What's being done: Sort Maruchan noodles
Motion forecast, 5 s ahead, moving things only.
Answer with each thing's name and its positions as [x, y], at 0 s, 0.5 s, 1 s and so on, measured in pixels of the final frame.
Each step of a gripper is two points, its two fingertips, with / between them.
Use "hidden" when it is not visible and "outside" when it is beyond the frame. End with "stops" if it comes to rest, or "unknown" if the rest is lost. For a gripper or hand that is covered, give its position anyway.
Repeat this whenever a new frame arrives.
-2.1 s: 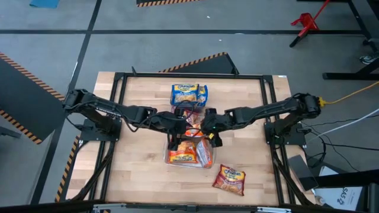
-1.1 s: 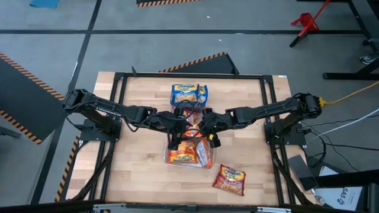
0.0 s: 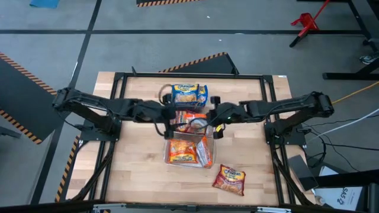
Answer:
orange Maruchan noodle packet: [196, 122] [201, 117] [206, 113] [208, 112] [208, 112] [208, 112] [204, 115] [189, 146] [188, 149] [191, 149] [192, 149]
robot's left gripper: [187, 111]/[188, 123] [191, 110]/[191, 122] [203, 107]/[203, 119] [211, 110]/[210, 122] [212, 110]/[211, 120] [211, 110]/[211, 118] [207, 113]/[207, 120] [190, 136]/[188, 143] [191, 139]/[187, 143] [194, 141]/[189, 144] [198, 140]/[193, 142]
robot's right gripper: [201, 118]/[201, 118] [211, 107]/[211, 107] [212, 108]/[212, 108] [211, 109]/[211, 109] [209, 110]/[209, 110] [209, 110]/[209, 109] [222, 109]/[222, 98] [241, 104]/[241, 93] [231, 109]/[231, 99] [229, 110]/[229, 100] [229, 112]/[228, 102]

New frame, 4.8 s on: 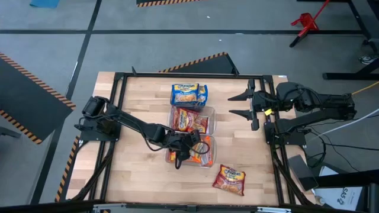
robot's left gripper: [198, 140]/[193, 142] [198, 139]/[193, 141] [198, 137]/[192, 140] [193, 133]/[188, 137] [180, 127]/[177, 134] [198, 136]/[197, 146] [189, 138]/[190, 147] stops
robot's right gripper: [229, 111]/[228, 101] [228, 115]/[227, 105] [224, 120]/[222, 111] [222, 123]/[220, 113] [222, 123]/[220, 113] [222, 123]/[220, 114] [225, 127]/[223, 118] [229, 141]/[230, 135] [229, 156]/[229, 150] [229, 171]/[228, 161] [228, 177]/[227, 166]

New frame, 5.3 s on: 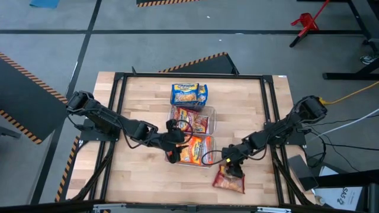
dark red Maruchan noodle packet: [230, 179] [230, 181] [229, 178] [228, 175] [228, 175] [224, 158] [224, 151] [226, 148] [228, 144] [227, 124] [224, 115]
robot's left gripper: [188, 136]/[189, 145] [188, 135]/[189, 145] [190, 135]/[191, 144] [193, 133]/[195, 143] [193, 132]/[195, 142] [193, 132]/[195, 142] [193, 132]/[195, 142] [194, 132]/[195, 141] [197, 129]/[198, 138] [203, 114]/[207, 122] [211, 103]/[214, 111]
robot's right gripper: [228, 174]/[228, 168] [228, 172]/[228, 172] [227, 170]/[227, 170] [233, 170]/[232, 168] [233, 180]/[231, 166] [230, 163]/[232, 151] [226, 158]/[227, 147] [227, 156]/[227, 154] [234, 150]/[234, 150] [233, 129]/[233, 129] [234, 108]/[234, 107]

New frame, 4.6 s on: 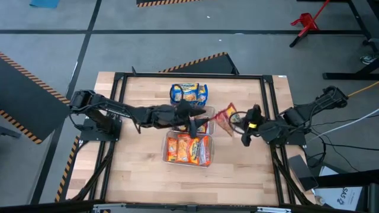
dark red Maruchan noodle packet: [227, 119] [223, 114] [219, 109] [215, 104] [214, 105] [213, 100] [206, 107] [201, 110] [201, 115] stops
robot's left gripper: [206, 111]/[209, 119] [212, 102]/[214, 109] [215, 104]/[217, 112] [215, 105]/[217, 113] [215, 106]/[216, 111] [214, 100]/[215, 103] [203, 106]/[204, 107] [199, 109]/[200, 110] [199, 117]/[201, 117] [199, 117]/[202, 119] [198, 120]/[201, 121]
robot's right gripper: [232, 124]/[233, 123] [234, 107]/[234, 106] [230, 108]/[230, 107] [219, 109]/[219, 108] [217, 113]/[219, 110] [226, 110]/[229, 102] [235, 107]/[238, 99] [233, 109]/[236, 101] [233, 111]/[235, 103] [233, 111]/[235, 104] [223, 118]/[226, 110]

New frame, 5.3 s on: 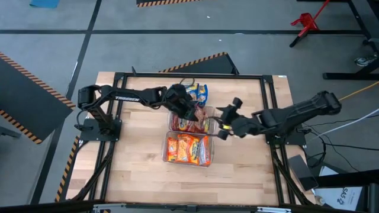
robot's left gripper: [195, 121]/[198, 122] [189, 102]/[191, 104] [178, 93]/[179, 97] [149, 84]/[147, 90] [136, 90]/[135, 96] [149, 105]/[146, 111] [152, 113]/[150, 118] [144, 103]/[142, 107] [149, 107]/[149, 111] stops
robot's right gripper: [213, 117]/[217, 109] [198, 120]/[200, 113] [190, 123]/[192, 116] [214, 104]/[215, 94] [287, 90]/[286, 81] [269, 102]/[268, 95] [248, 111]/[248, 105] [246, 112]/[246, 106] [239, 117]/[239, 111] [238, 121]/[238, 114] [238, 121]/[238, 115]

